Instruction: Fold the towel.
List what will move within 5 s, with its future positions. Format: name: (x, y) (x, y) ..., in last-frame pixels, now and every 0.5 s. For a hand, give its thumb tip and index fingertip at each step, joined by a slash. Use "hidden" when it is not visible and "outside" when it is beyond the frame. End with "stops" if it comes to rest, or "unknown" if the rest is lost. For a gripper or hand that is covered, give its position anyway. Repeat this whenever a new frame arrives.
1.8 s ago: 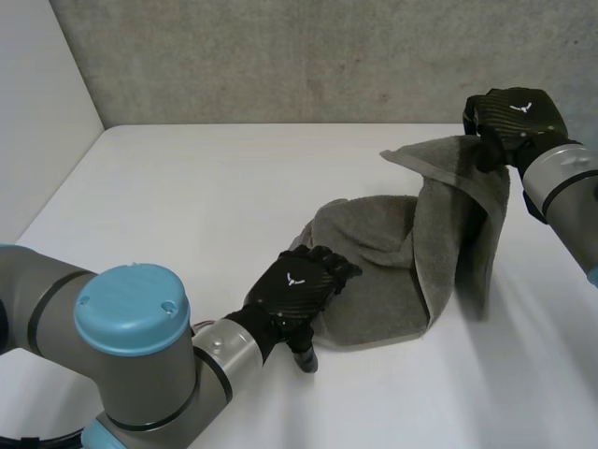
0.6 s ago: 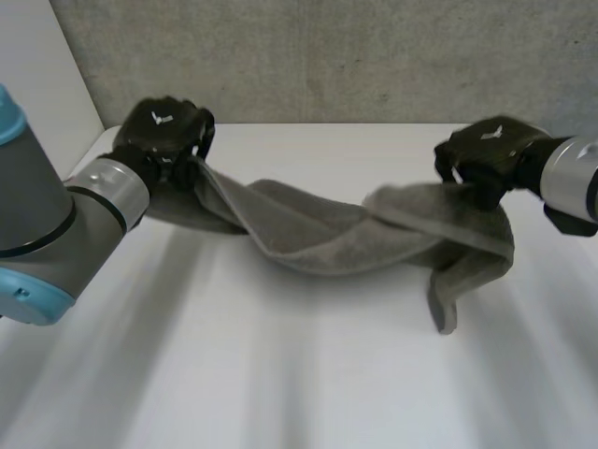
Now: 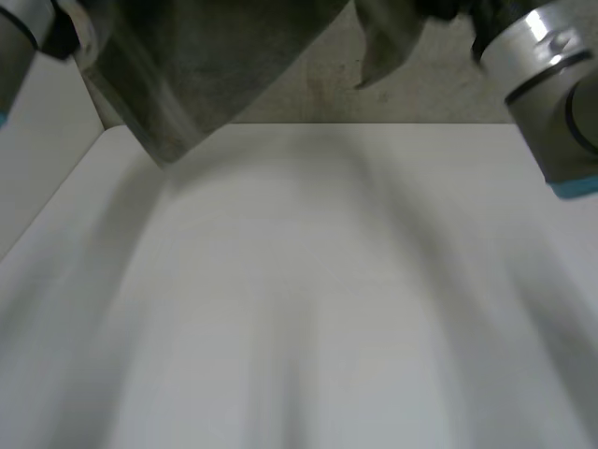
grey towel: (238, 42) (299, 234) (301, 236) (303, 238) (304, 239) (307, 236) (313, 233) (320, 229) (301, 232) (300, 254) (301, 260)
left hand: outside (179, 259)/(191, 239) (183, 256)/(197, 234) (186, 253)/(204, 230) (186, 253)/(204, 230) (184, 258)/(200, 234) (182, 266)/(195, 241) (179, 274)/(190, 248) (123, 161)/(136, 133) (140, 216)/(152, 191) (147, 239)/(160, 216)
right hand: outside (433, 219)/(404, 195) (397, 244)/(367, 211) (362, 270)/(330, 228) (358, 271)/(343, 238) (402, 256)/(395, 228) (473, 235)/(464, 206) (544, 213)/(534, 183) (571, 156)/(551, 136) (440, 247)/(400, 195) (348, 361)/(309, 283)

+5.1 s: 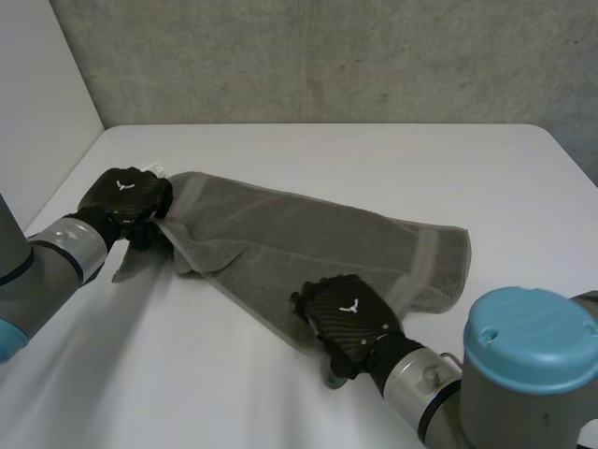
grey towel: (301, 260) (301, 260) (301, 254) (285, 236) (288, 208) (290, 181) (299, 211) (315, 246) (323, 257) (320, 248) (320, 248)
left hand: (147, 240)/(161, 217) (149, 244)/(163, 222) (150, 248)/(163, 225) (139, 208)/(151, 185) (150, 191)/(161, 169) (161, 174)/(172, 153) (165, 254)/(178, 231) (157, 242)/(171, 218) (165, 224)/(179, 202) (189, 221)/(205, 174) (190, 237)/(214, 149)
right hand: (334, 383)/(296, 301) (323, 372)/(293, 303) (338, 355)/(316, 309) (396, 253)/(372, 205) (409, 224)/(386, 183) (422, 196)/(401, 160) (433, 261)/(403, 225) (472, 252)/(441, 221) (476, 227)/(449, 200) (454, 220)/(426, 174) (483, 250)/(448, 187)

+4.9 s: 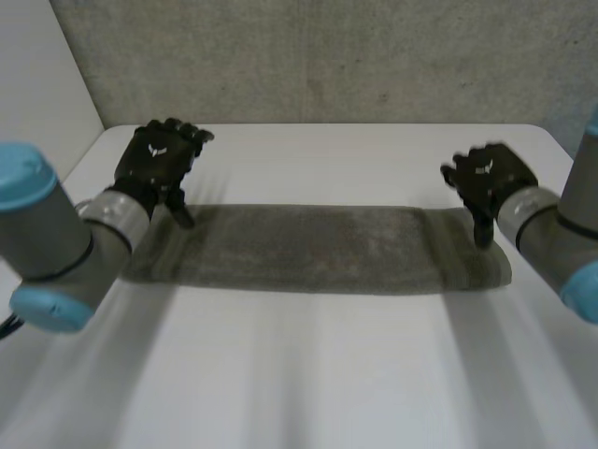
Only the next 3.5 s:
grey towel: (320, 248) (320, 248) (420, 259) (360, 261) stops
left hand: (190, 224)/(211, 137) (192, 285)/(224, 200) (186, 250)/(213, 154) (211, 218)/(235, 118) (241, 229)/(271, 128) (252, 238)/(284, 138) (251, 243)/(282, 144) (249, 247)/(281, 148)
right hand: (483, 243)/(446, 173) (482, 279)/(458, 242) outside (285, 285)/(272, 256) (448, 283)/(409, 223) (462, 279)/(435, 234) (462, 297)/(440, 257) (462, 308)/(442, 271)

